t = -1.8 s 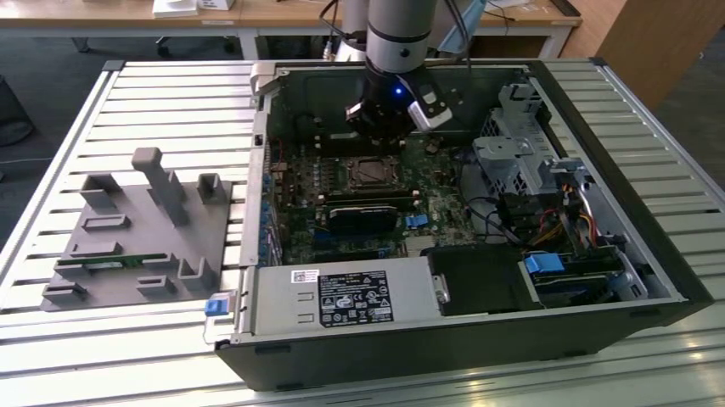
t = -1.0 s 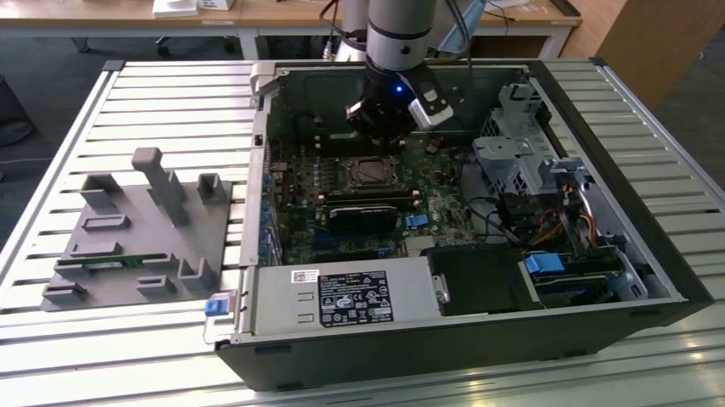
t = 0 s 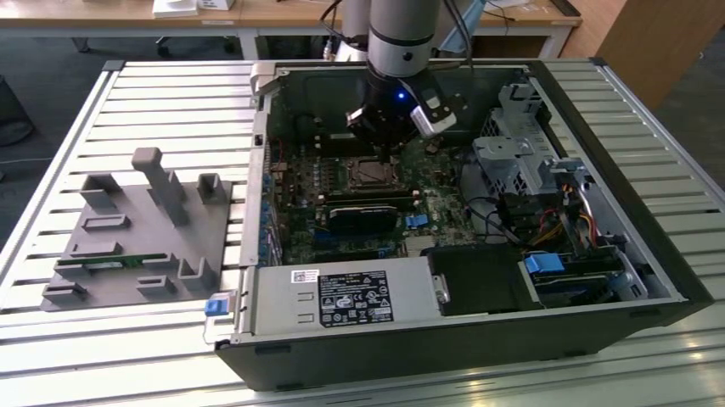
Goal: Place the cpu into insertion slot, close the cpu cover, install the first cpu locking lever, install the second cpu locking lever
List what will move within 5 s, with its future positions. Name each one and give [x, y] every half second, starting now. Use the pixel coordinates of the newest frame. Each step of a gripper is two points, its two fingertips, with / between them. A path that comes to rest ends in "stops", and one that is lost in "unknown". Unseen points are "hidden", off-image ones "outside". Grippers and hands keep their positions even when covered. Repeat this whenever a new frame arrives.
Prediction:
gripper: [383, 167]/[383, 167] [384, 170]/[384, 170] [385, 169]/[384, 169] [387, 177]/[386, 177] [384, 178]/[384, 178] [385, 184]/[385, 184] [380, 189]/[380, 189] [368, 190]/[368, 190] [368, 193]/[367, 193] stops

